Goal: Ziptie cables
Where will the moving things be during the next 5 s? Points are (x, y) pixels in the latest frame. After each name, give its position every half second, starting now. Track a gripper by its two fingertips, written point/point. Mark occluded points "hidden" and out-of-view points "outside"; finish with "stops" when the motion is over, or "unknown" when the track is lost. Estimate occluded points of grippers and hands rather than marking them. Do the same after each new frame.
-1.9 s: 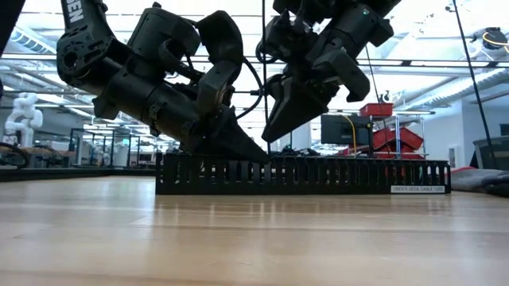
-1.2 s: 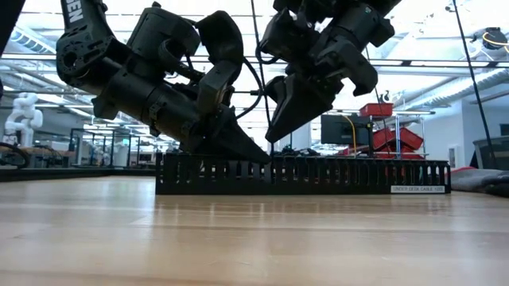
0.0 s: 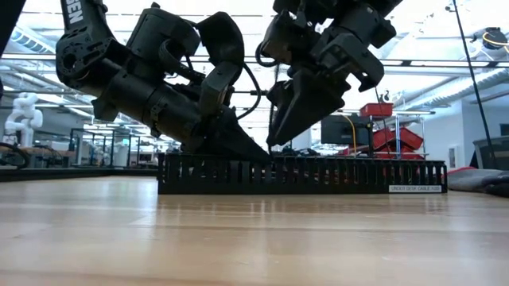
black slotted cable duct: (302, 175) (302, 175) (302, 175) (299, 175) (296, 175) (294, 175) stops
black zip tie: (275, 87) (272, 87) (271, 89) (278, 92) (280, 91) (272, 87) (274, 88) (278, 89) (274, 91) (282, 93) (286, 92)
robot's right gripper: (275, 141)/(268, 143) (286, 138)/(278, 140) (270, 134)/(270, 134) (275, 148)/(275, 148) (272, 153)/(272, 153) (270, 136)/(270, 136) (272, 136)/(272, 136) (263, 129)/(263, 129) (261, 144)/(261, 144) (266, 163)/(266, 163) (276, 171)/(276, 171)

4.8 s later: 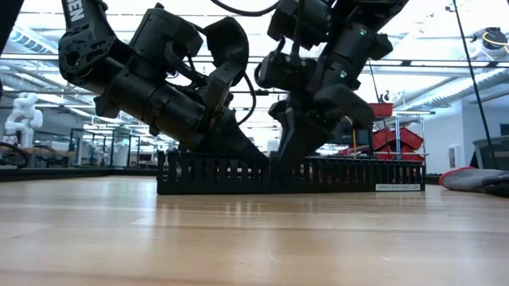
black slotted cable duct: (290, 174) (291, 174) (292, 174) (292, 175) (296, 175) (298, 175) (304, 164) (326, 172) (334, 178) stops
black zip tie: (289, 92) (281, 91) (280, 92) (279, 92) (282, 91) (297, 89) (294, 75) hidden (310, 83) (312, 83) (306, 83)
robot's left gripper: (254, 194)/(254, 193) (254, 194)/(254, 193) (256, 193)/(256, 193) (256, 193)/(256, 192) (258, 191)/(258, 191) (258, 190)/(258, 190) (270, 160)/(271, 157) (273, 78)/(273, 74) (257, 94)/(258, 90) (262, 83)/(263, 77) (268, 136)/(269, 132)
robot's right gripper: (275, 171)/(275, 171) (284, 143)/(284, 143) (271, 150)/(271, 150) (266, 172)/(266, 172) (280, 183)/(280, 183) (285, 157)/(285, 157) (299, 77)/(299, 77) (330, 62)/(329, 62) (416, 104)/(415, 104) (471, 139)/(469, 139) (507, 132)/(502, 133)

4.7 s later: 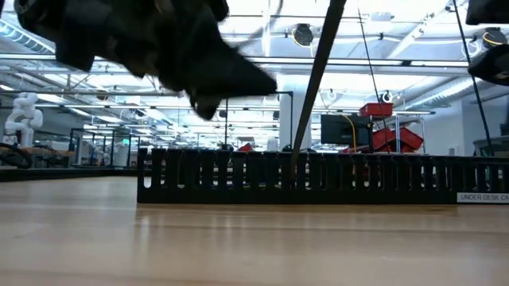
black slotted cable duct: (334, 178) (336, 178) (336, 178) (336, 178) (322, 174) (264, 158) (213, 127) (204, 153) (203, 159) (187, 159) (170, 174)
black zip tie: (313, 83) (301, 83) (298, 83) (289, 83) (251, 83) hidden hidden hidden hidden hidden hidden
robot's left gripper: (276, 77)/(275, 70) (266, 85)/(266, 80) (240, 103)/(238, 93) (237, 157)/(238, 154) (218, 178)/(218, 178) (187, 131)/(187, 131) (151, 86)/(151, 85) (147, 134)/(144, 138) (156, 127)/(156, 128) (165, 94)/(166, 91) (174, 82)/(180, 75)
robot's right gripper: outside (478, 130)/(461, 131) (460, 142)/(429, 142) (463, 163)/(437, 159) (432, 178)/(431, 178) (364, 166)/(364, 166) (321, 164)/(320, 164) (314, 175)/(314, 175) (302, 163)/(301, 163) (271, 138)/(271, 139) (298, 141)/(296, 146)

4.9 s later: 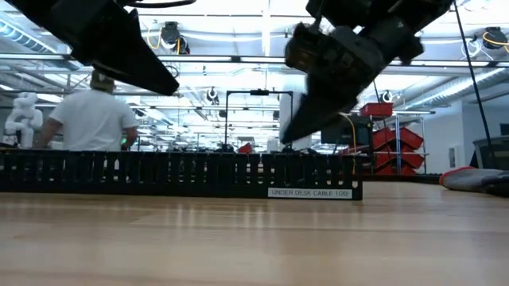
black slotted cable duct: (167, 174) (189, 173) (201, 148) (151, 158) (143, 173) stops
black zip tie: hidden (36, 117) (43, 106) hidden hidden hidden hidden hidden hidden hidden hidden
long black duct cover: hidden hidden (239, 178) (239, 178) hidden hidden hidden hidden hidden hidden (272, 181)
robot's left gripper: (172, 83)/(178, 76) (182, 104)/(190, 102) (171, 88)/(180, 86) (172, 84)/(182, 81) (173, 83)/(182, 80) (162, 105)/(176, 110) (163, 101)/(174, 103) (157, 109)/(165, 108) (163, 114)/(171, 113) (166, 116)/(174, 115) (168, 116)/(176, 113)
robot's right gripper: (282, 134)/(281, 141) (375, 174)/(373, 174) (378, 125)/(377, 125) (327, 146)/(327, 145) (313, 165)/(311, 159) (274, 90)/(276, 92) (249, 131)/(247, 128) (234, 147)/(232, 146) (252, 164)/(252, 165) (261, 172)/(260, 175) (288, 170)/(289, 176)

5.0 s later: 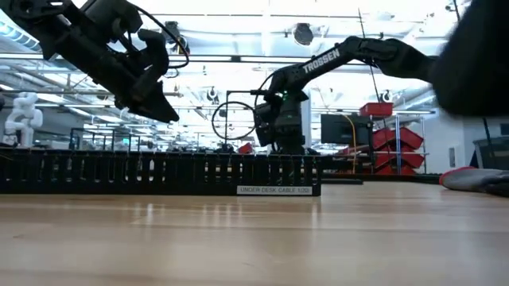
long black duct cover: (272, 181) (272, 181) (272, 181) (272, 181) (272, 181) (272, 181) (281, 181) (296, 182) (311, 183) (321, 183) (326, 183)
robot's left gripper: (168, 116)/(176, 113) (167, 119)/(174, 117) (153, 139)/(162, 138) (169, 115)/(178, 113) (169, 116)/(178, 114) (169, 115)/(178, 114) (169, 116)/(177, 115) (168, 117)/(177, 116) (168, 118)/(176, 117) stops
robot's right gripper: (289, 171)/(290, 177) (276, 107)/(276, 113) (290, 132)/(293, 133) (263, 161)/(266, 160) (252, 174)/(255, 173) (265, 173)/(267, 173) (296, 181)/(298, 182) (297, 143)/(299, 147) (267, 177)/(271, 177) (272, 179)/(276, 177) (269, 166)/(276, 170)

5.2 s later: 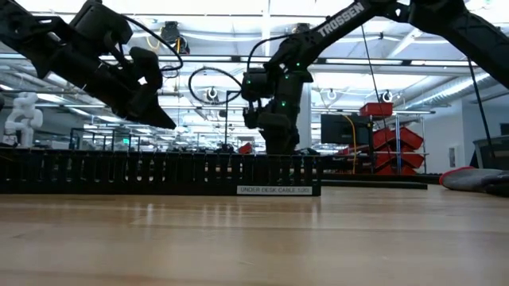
long black duct cover: (327, 184) (327, 184) (327, 184) (327, 184) (330, 184) (350, 169) (374, 152) (398, 134) (434, 149) (436, 153) (429, 153)
robot's left gripper: (166, 122)/(174, 122) (167, 133)/(175, 134) (169, 133)/(177, 134) (169, 133)/(177, 134) (169, 133)/(177, 134) (177, 124)/(185, 123) (197, 98)/(203, 92) (208, 87)/(215, 77) (275, 96)/(281, 80) (282, 136)/(292, 125) (285, 138)/(292, 129)
robot's right gripper: (269, 168)/(276, 171) (279, 180)/(286, 182) (283, 185)/(289, 184) (284, 185)/(290, 184) (288, 186)/(292, 185) (294, 148)/(297, 149) (330, 120)/(323, 123) (374, 133)/(362, 136) (431, 154)/(408, 154) (442, 155)/(414, 154) (432, 153)/(407, 152)

